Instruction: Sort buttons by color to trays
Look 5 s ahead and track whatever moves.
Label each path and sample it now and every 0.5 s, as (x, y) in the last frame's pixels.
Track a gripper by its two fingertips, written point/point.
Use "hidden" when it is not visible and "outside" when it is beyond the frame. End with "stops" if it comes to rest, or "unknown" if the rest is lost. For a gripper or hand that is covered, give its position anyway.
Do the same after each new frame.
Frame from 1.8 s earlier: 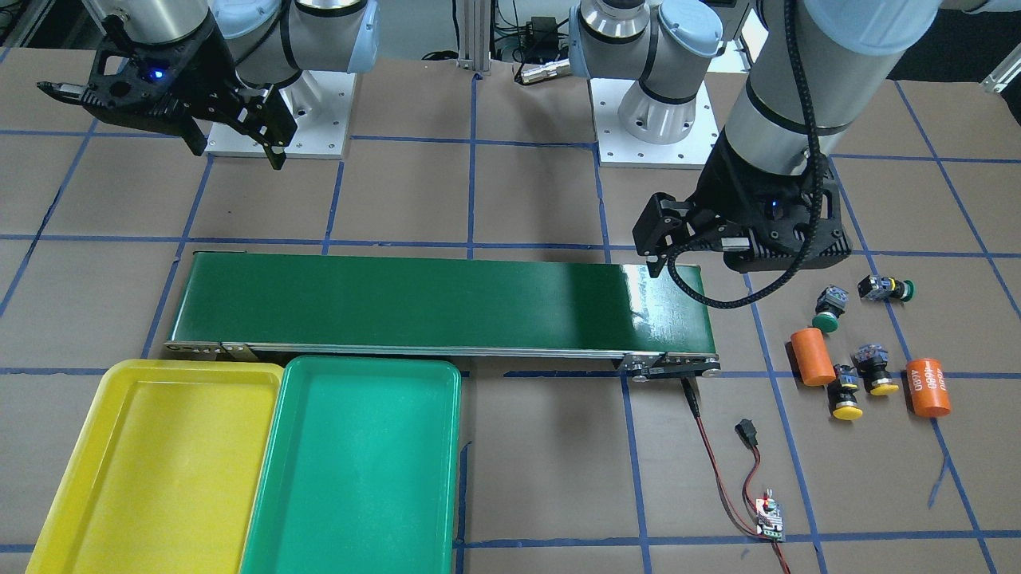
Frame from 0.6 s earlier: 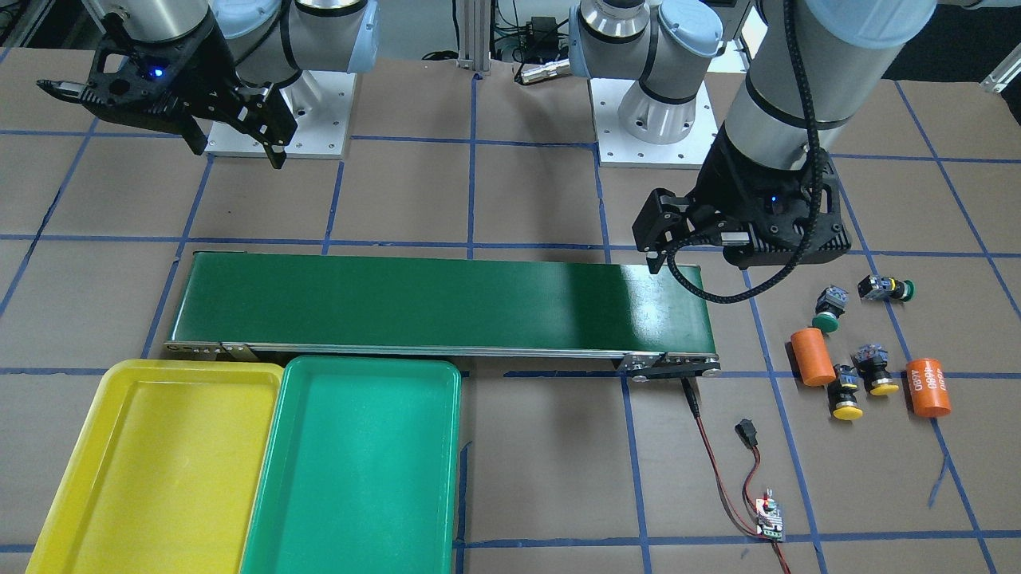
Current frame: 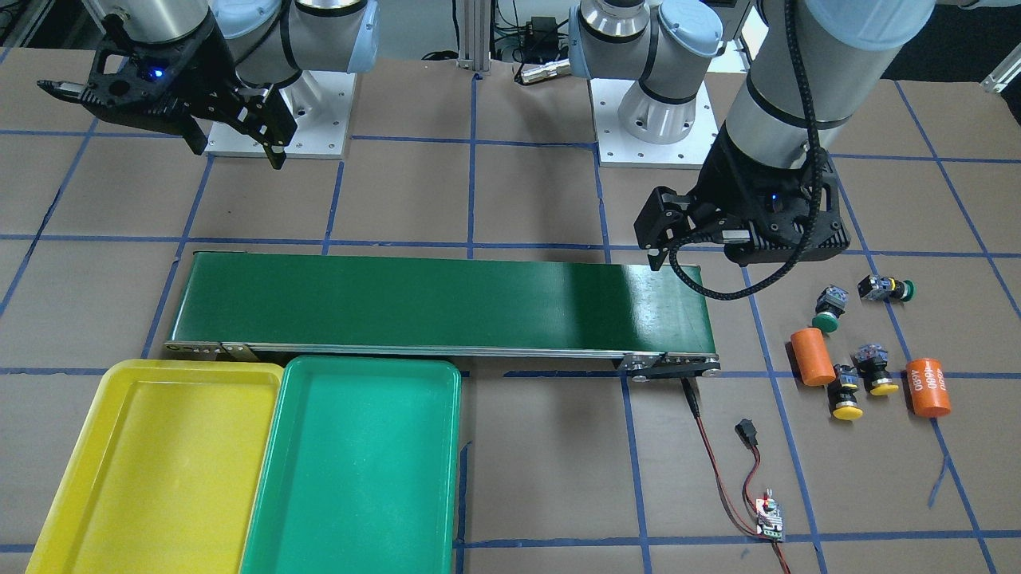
plain orange cylinder: (812, 357) (812, 357) (812, 357) (812, 357) (812, 357) (812, 357) (812, 358) (814, 365) (796, 361) (723, 328) (650, 295)
robot's left gripper: (735, 260)/(656, 264) (736, 260)/(657, 264) (736, 259)/(657, 263) (779, 275)/(700, 277) (860, 313)/(791, 309) (849, 337)/(792, 333) (825, 338)/(780, 336) (815, 343)/(787, 342) (808, 353)/(776, 346) (737, 330)/(710, 308) (669, 303)/(660, 276)

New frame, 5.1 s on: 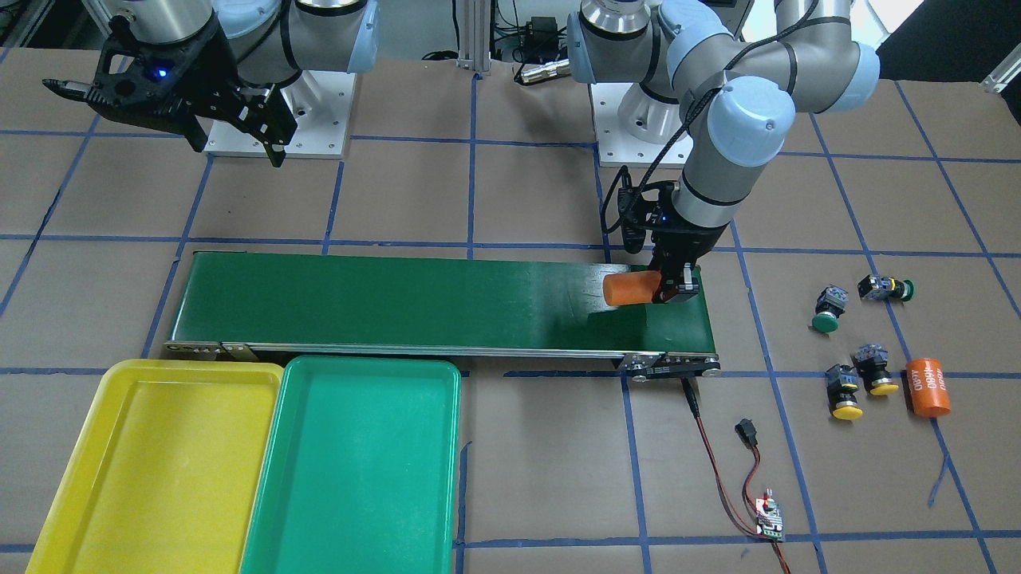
plain orange cylinder: (633, 287) (624, 293) (614, 297) (603, 299) (592, 300) (583, 300) (573, 301) (563, 301) (552, 301) (542, 301) (531, 301)
yellow push button: (844, 392) (844, 392) (844, 392) (844, 392) (844, 392) (844, 391) (844, 390) (790, 369) (707, 339) (624, 308) (604, 305)
robot's left gripper: (660, 301)/(654, 274) (661, 311)/(648, 261) (750, 323)/(703, 283) (859, 331)/(796, 308) (880, 376)/(821, 364) (865, 394)/(814, 385) (850, 395)/(829, 390) (819, 396)/(797, 386) (701, 365)/(685, 349) (623, 318)/(616, 301) (616, 313)/(602, 278)

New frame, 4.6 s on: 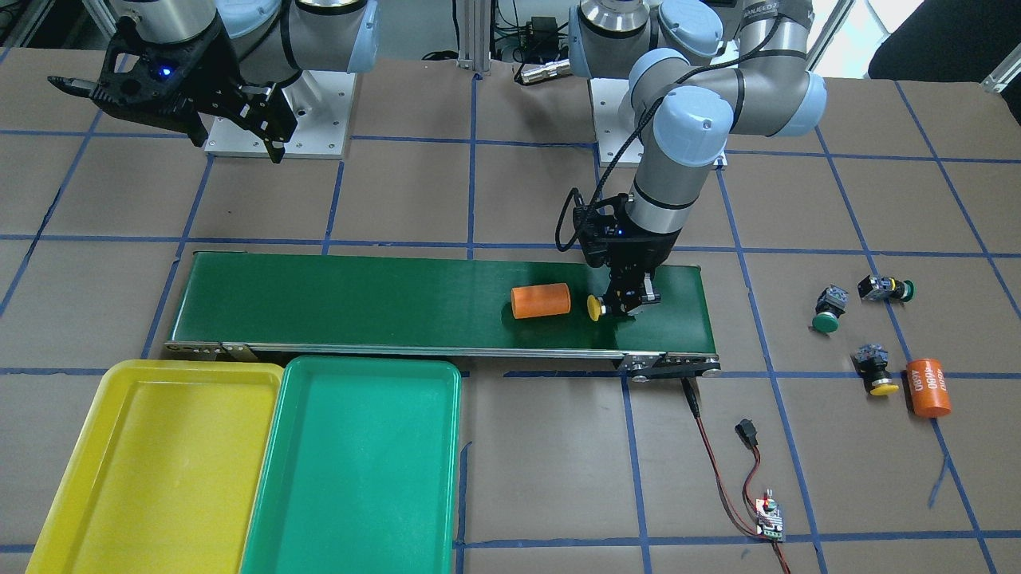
plain orange cylinder: (541, 301) (530, 301) (519, 300) (508, 300) (496, 300) (485, 300) (473, 300) (462, 300) (450, 300) (439, 300) (427, 298)
yellow push button: (614, 305) (603, 305) (591, 305) (580, 305) (568, 305) (556, 304) (545, 303) (533, 303) (522, 303) (511, 303) (500, 303)
green push button: (830, 308) (830, 308) (830, 308) (830, 308) (830, 308) (828, 308) (812, 307) (748, 302) (684, 297) (629, 294) (618, 295)
robot's left gripper: (619, 315)/(612, 298) (620, 315)/(603, 275) (726, 326)/(681, 289) (843, 314)/(786, 291) (862, 313)/(809, 295) (846, 317)/(803, 302) (830, 318)/(808, 309) (797, 347)/(774, 331) (685, 328)/(673, 308) (637, 305)/(628, 282) (681, 323)/(651, 279)
robot's right gripper: (280, 157)/(210, 142) (280, 157)/(210, 142) (280, 159)/(210, 143) (278, 164)/(211, 143) (266, 182)/(206, 152) (262, 191)/(220, 150) (257, 190)/(226, 144) (257, 190)/(228, 143) (282, 191)/(268, 142) (283, 194)/(275, 143) (270, 196)/(261, 143)

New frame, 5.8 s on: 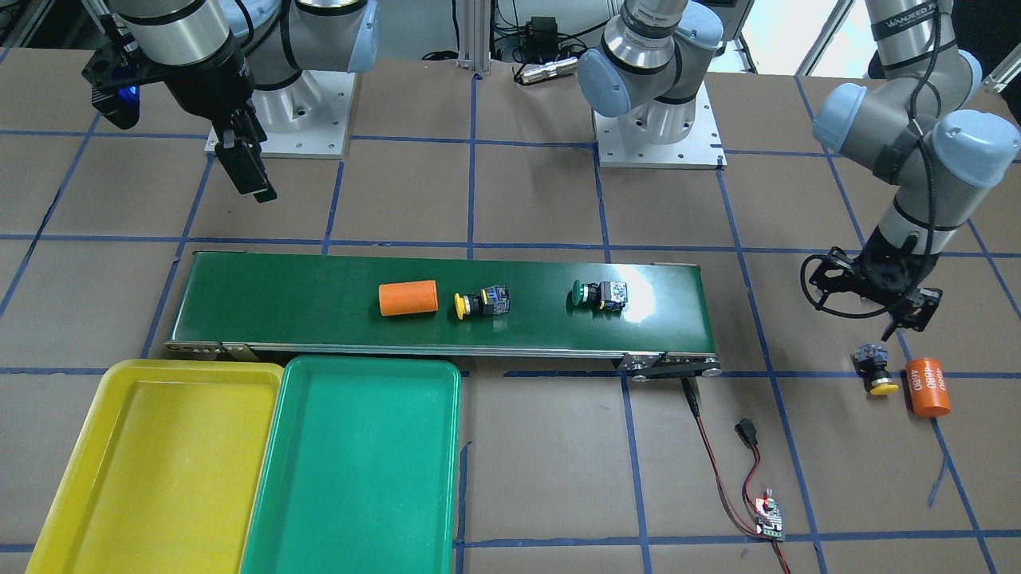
plain orange cylinder: (408, 298) (396, 298) (384, 297) (372, 297) (361, 297) (349, 296) (337, 296) (325, 295) (316, 295) hidden hidden
yellow push button: (482, 301) (470, 301) (459, 301) (447, 301) (436, 300) (424, 300) (413, 300) (402, 300) (381, 309) (329, 345) (280, 377)
green push button: (600, 295) (588, 295) (577, 295) (565, 295) (555, 294) (544, 293) (532, 293) (521, 293) (509, 293) (499, 293) (488, 293)
yellow push button: (876, 370) (874, 368) (872, 366) (853, 362) (778, 348) (715, 335) (678, 324) (641, 313) (611, 305) (601, 305) (590, 305)
robot's left gripper: (880, 338)/(820, 310) (917, 363)/(856, 349) (896, 367)/(848, 359) (872, 365)/(852, 362) (821, 365)/(799, 357) (701, 331)/(685, 317) (640, 303)/(630, 286) (682, 312)/(650, 272) (823, 311)/(767, 281) (892, 307)/(837, 278) (906, 303)/(866, 265)
robot's right gripper: (271, 197)/(263, 143) (278, 201)/(271, 147) (316, 214)/(308, 161) (387, 242)/(372, 191) (413, 276)/(403, 224) (418, 304)/(413, 251) (420, 312)/(416, 260) (420, 307)/(416, 269) (417, 305)/(415, 287) (384, 331)/(382, 312) (273, 392)/(271, 372)

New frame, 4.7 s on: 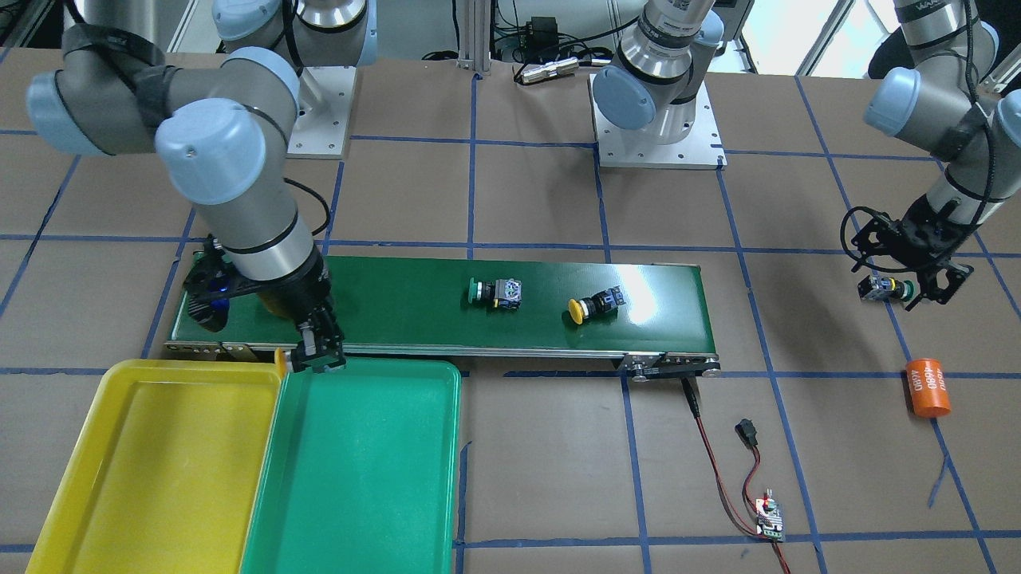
plain orange cylinder: hidden hidden (271, 293) (265, 293) (254, 292) (243, 292) (232, 292) (221, 292) (209, 290) (199, 290) (189, 290)
yellow push button: (308, 359) (262, 389) (216, 419) (193, 434) stops
green push button: (495, 293) (484, 293) (474, 292) (464, 292) (454, 292) (444, 292) (433, 292) (422, 292) (412, 292) (403, 292) (393, 292)
yellow push button: (597, 305) (586, 305) (575, 305) (565, 305) (555, 305) (545, 304) (534, 303) (524, 303) (514, 303) (504, 302) (494, 301)
green push button: (885, 289) (885, 289) (885, 289) (871, 296) (843, 312) (777, 312) (703, 309) (636, 306) (626, 306) (616, 306) (606, 306)
robot's left gripper: (904, 308)/(855, 273) (899, 304)/(862, 265) (890, 314)/(858, 278) (877, 306)/(860, 288) (844, 323)/(832, 308) (719, 333)/(715, 316) (633, 310)/(630, 292) (668, 324)/(652, 279) (824, 334)/(779, 292) (939, 368)/(880, 338) (962, 397)/(904, 375)
robot's right gripper: (339, 357)/(337, 338) (241, 409)/(239, 389) (206, 421)/(204, 400) (197, 428)/(194, 376) (210, 344)/(203, 286) (280, 262)/(271, 208) (324, 264)/(316, 211) (360, 287)/(353, 234) (387, 310)/(383, 258) (394, 311)/(389, 260) (400, 308)/(394, 258)

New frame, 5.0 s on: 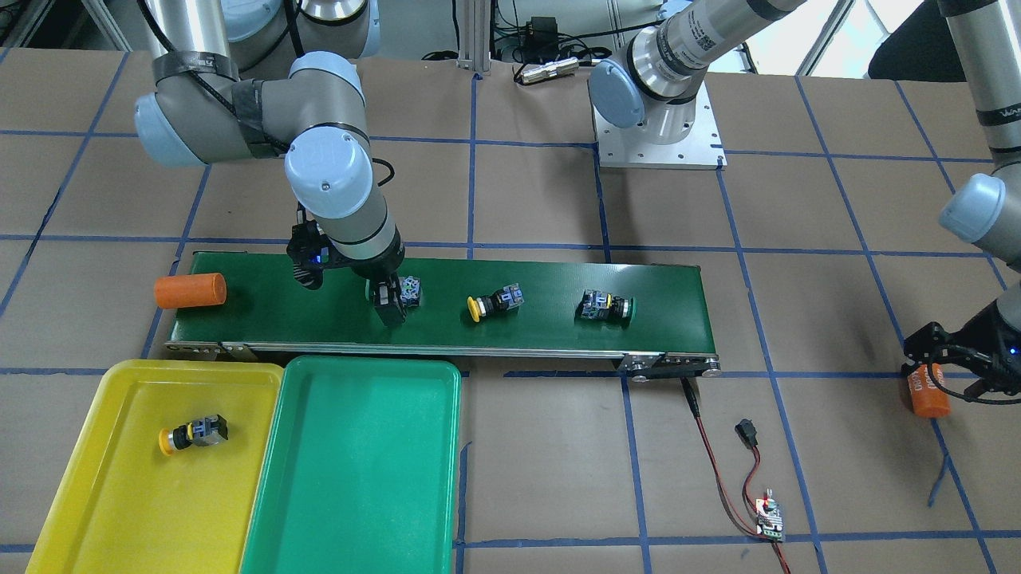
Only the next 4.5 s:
plain orange cylinder: (190, 290) (175, 294) (161, 298) (145, 301) (129, 305) (122, 300) stops
green push button: (394, 292) (381, 301) (367, 323) (353, 367) (339, 412) (333, 431) stops
yellow push button: (495, 301) (485, 301) (475, 301) (465, 301) (454, 301) (443, 301) (432, 300) (421, 300) (410, 300) (400, 299)
green push button: (606, 306) (597, 306) (587, 306) (576, 305) (566, 305) (556, 305) (545, 305) (534, 305) (523, 305) (513, 305)
orange cylinder with white print: (927, 387) (924, 377) (888, 362) (787, 338) (686, 315) (634, 303) (618, 299) (608, 298) (597, 297) (585, 297)
robot's left gripper: (963, 397)/(905, 374) (937, 395)/(907, 382) (904, 375)/(877, 353) (765, 343)/(750, 314) (675, 323)/(668, 295) (637, 328)/(624, 287) (654, 326)/(633, 277) (690, 293)/(651, 246) (739, 272)/(668, 235) (750, 255)/(670, 244)
robot's right gripper: (400, 308)/(394, 258) (397, 301)/(395, 279) (372, 333)/(371, 310) (348, 406)/(346, 381) (330, 430)/(328, 390) (316, 365)/(312, 306) (321, 299)/(314, 240) (347, 289)/(337, 234) (377, 304)/(367, 250) (393, 306)/(383, 253)

